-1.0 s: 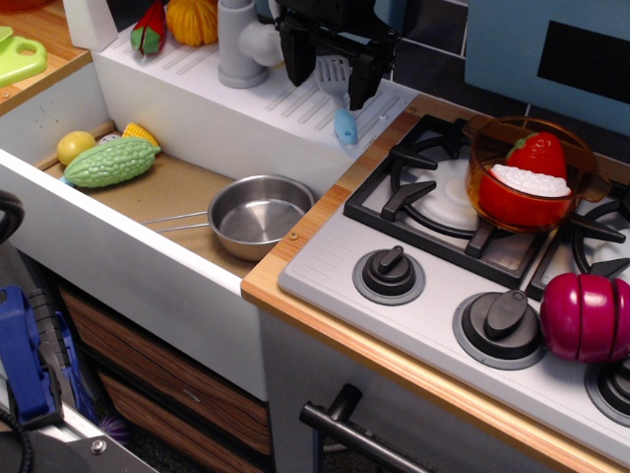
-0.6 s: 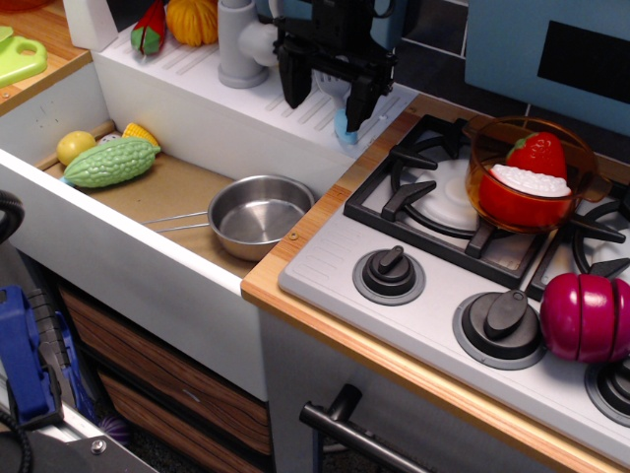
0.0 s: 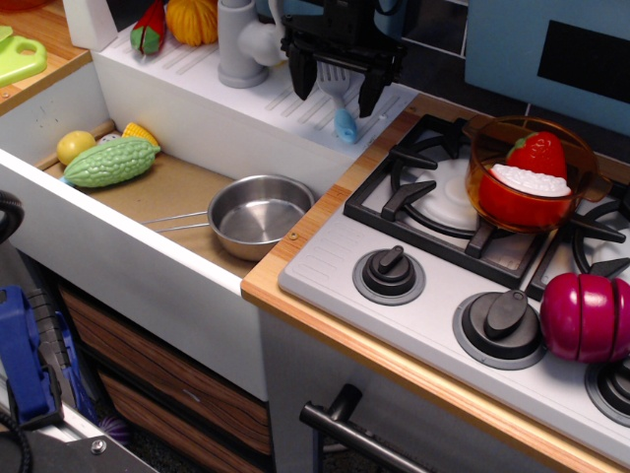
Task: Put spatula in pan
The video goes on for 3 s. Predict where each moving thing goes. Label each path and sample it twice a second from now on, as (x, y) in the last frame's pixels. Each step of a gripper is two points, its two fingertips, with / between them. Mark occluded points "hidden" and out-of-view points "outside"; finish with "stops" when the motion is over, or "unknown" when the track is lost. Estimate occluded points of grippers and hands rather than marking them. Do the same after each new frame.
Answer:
white spatula with blue handle: (337, 95) (337, 95) (337, 95) (337, 95) (348, 100) (322, 118) (300, 144)
black robot gripper: (303, 100)/(364, 117) (312, 103)/(372, 120) (320, 107)/(379, 122) (325, 121)/(374, 131) (331, 130)/(358, 135) (303, 152)/(333, 155) (282, 178)/(313, 178)

